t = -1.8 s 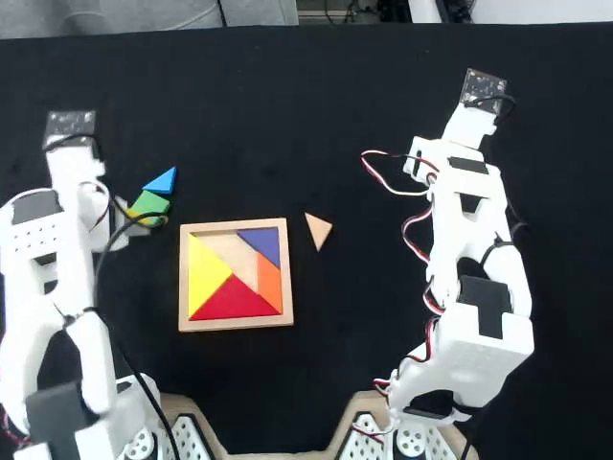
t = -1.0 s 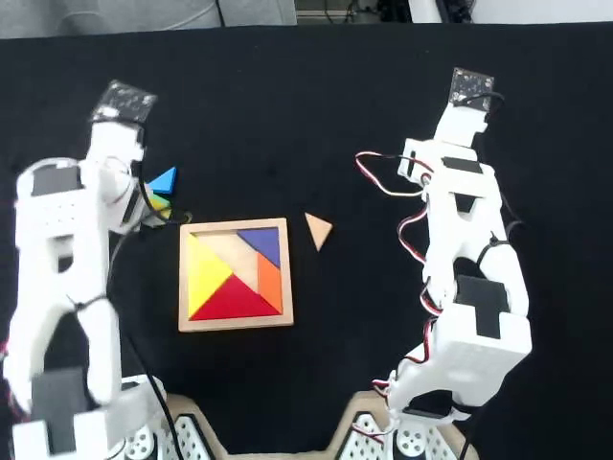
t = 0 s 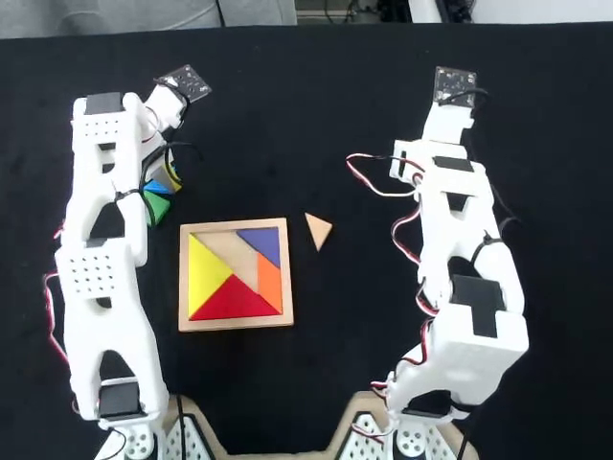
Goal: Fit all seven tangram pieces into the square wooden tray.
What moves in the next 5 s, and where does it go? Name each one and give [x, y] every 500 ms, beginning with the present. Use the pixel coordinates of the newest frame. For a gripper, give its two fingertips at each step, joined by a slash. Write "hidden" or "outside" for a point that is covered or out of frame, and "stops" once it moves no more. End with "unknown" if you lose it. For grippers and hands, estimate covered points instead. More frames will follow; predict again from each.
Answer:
blue triangle: [163, 183] [163, 183] [163, 183] [163, 183] [162, 184] [156, 186] hidden hidden hidden hidden [235, 247]
left gripper: [178, 190]/[146, 180] [180, 189]/[147, 180] [175, 208]/[140, 187] [174, 206]/[139, 186] [176, 200]/[142, 184] [170, 192]/[146, 182] [170, 196]/[146, 185] [198, 183]/[177, 172] [208, 215]/[191, 195] [217, 248]/[205, 218] [227, 280]/[218, 241]

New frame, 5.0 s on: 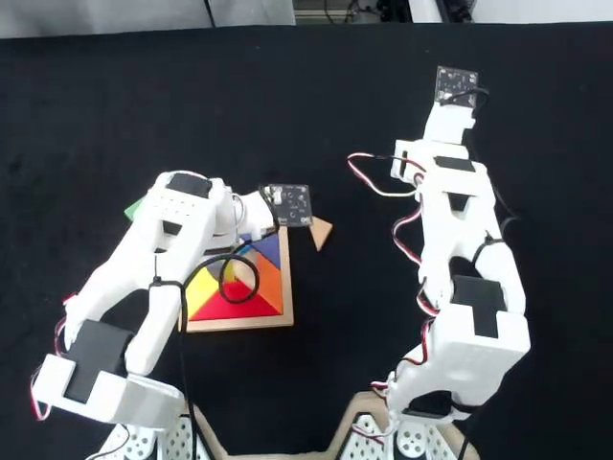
left gripper: [227, 280]/[218, 241] [202, 263]/[187, 246] [178, 246]/[155, 250] [160, 233]/[131, 254] [170, 232]/[139, 254] [170, 232]/[139, 254] [170, 232]/[139, 254] [164, 232]/[134, 254] stops
right gripper: [432, 178]/[443, 179] [422, 181]/[434, 181] [412, 183]/[424, 183] [397, 190]/[408, 189] [359, 215]/[370, 211] [326, 237]/[335, 231] [298, 253]/[307, 245] [287, 252]/[294, 245] [276, 252]/[284, 246] [259, 259]/[266, 253] [255, 264]/[261, 257]

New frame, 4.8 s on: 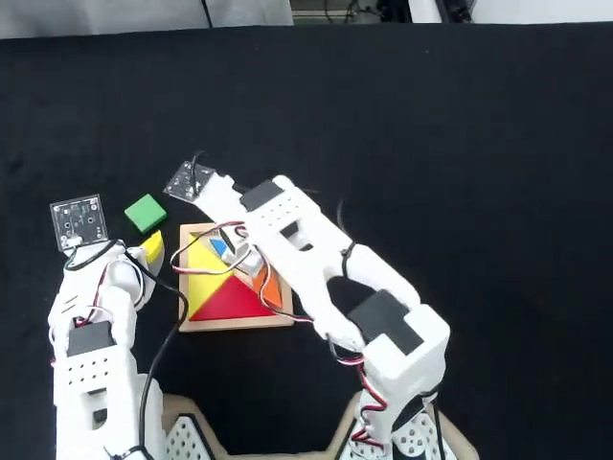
left gripper: [160, 232]/[131, 254] [160, 232]/[131, 254] [160, 232]/[131, 254] [160, 232]/[131, 254] [160, 232]/[131, 254] [160, 232]/[131, 254] [160, 232]/[131, 254] [160, 232]/[131, 254] [160, 232]/[131, 254] [152, 231]/[124, 255] [122, 231]/[97, 259]
right gripper: [249, 264]/[256, 257] [263, 264]/[269, 257] [266, 264]/[273, 258] [254, 264]/[261, 257] [253, 266]/[260, 259] [252, 263]/[258, 256] [246, 252]/[253, 245] [240, 241]/[247, 234] [244, 250]/[251, 243] [244, 259]/[251, 252] [234, 272]/[241, 265]

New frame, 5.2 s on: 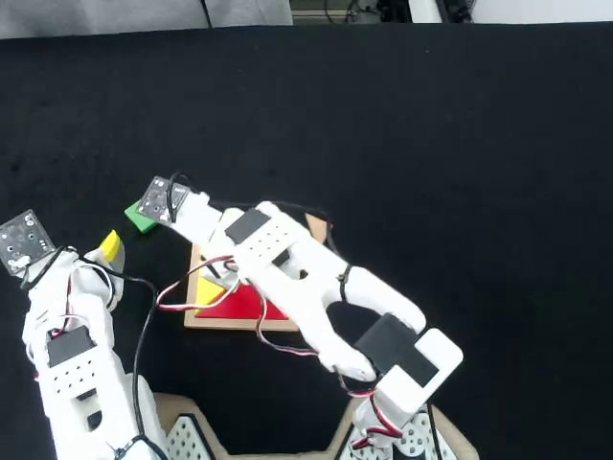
right gripper: [232, 279]/[238, 271] [227, 279]/[233, 271] [231, 265]/[236, 258] [233, 258]/[239, 251] [244, 243]/[250, 236] [246, 236]/[253, 229] [238, 244]/[244, 238] [249, 257]/[256, 250] stops

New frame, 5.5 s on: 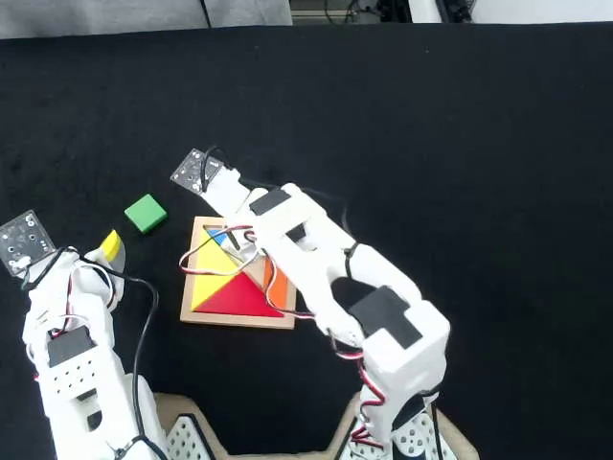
blue triangle: [223, 237] [217, 239] [211, 241] stops
green square: [146, 213] [146, 213] [146, 213] [146, 213] [146, 213] [146, 213] [146, 213] [146, 213] [136, 210] [135, 211] [133, 199]
yellow triangle: [211, 268] [207, 273] [204, 277] stops
left gripper: [114, 231]/[90, 261] [114, 231]/[90, 261] [114, 231]/[90, 261] [127, 236]/[97, 262] [178, 254]/[122, 256] [164, 242]/[114, 214] [157, 224]/[116, 201] [158, 230]/[117, 204] [160, 221]/[118, 200] [156, 223]/[120, 202] [151, 209]/[117, 191]
right gripper: [247, 258]/[254, 251] [241, 258]/[247, 251] [234, 259]/[241, 252] [279, 229]/[287, 223] [328, 215]/[338, 210] [337, 210]/[348, 205] [337, 209]/[348, 204] [333, 211]/[344, 206] [336, 210]/[347, 205] [336, 210]/[347, 205] [358, 198]/[369, 195]

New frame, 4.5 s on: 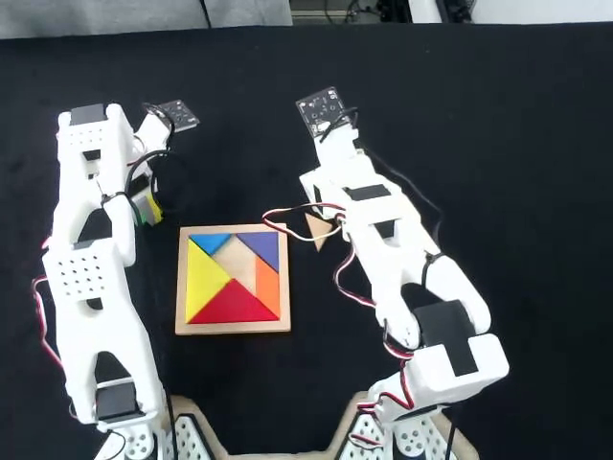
green square: [135, 211] [133, 199] [207, 219] [228, 255] [223, 253] [223, 255] [226, 258] [228, 257] [230, 257] [230, 256] [228, 252]
left gripper: [156, 223]/[120, 202] [151, 209]/[117, 191] [225, 228]/[192, 209] [246, 265]/[213, 244] [240, 263]/[208, 242] [240, 264]/[207, 243] [244, 268]/[210, 245] [246, 270]/[209, 246] [249, 272]/[208, 246] [248, 272]/[205, 246] [234, 261]/[196, 241]
right gripper: [336, 210]/[347, 205] [358, 198]/[369, 195] [404, 190]/[416, 189] stops

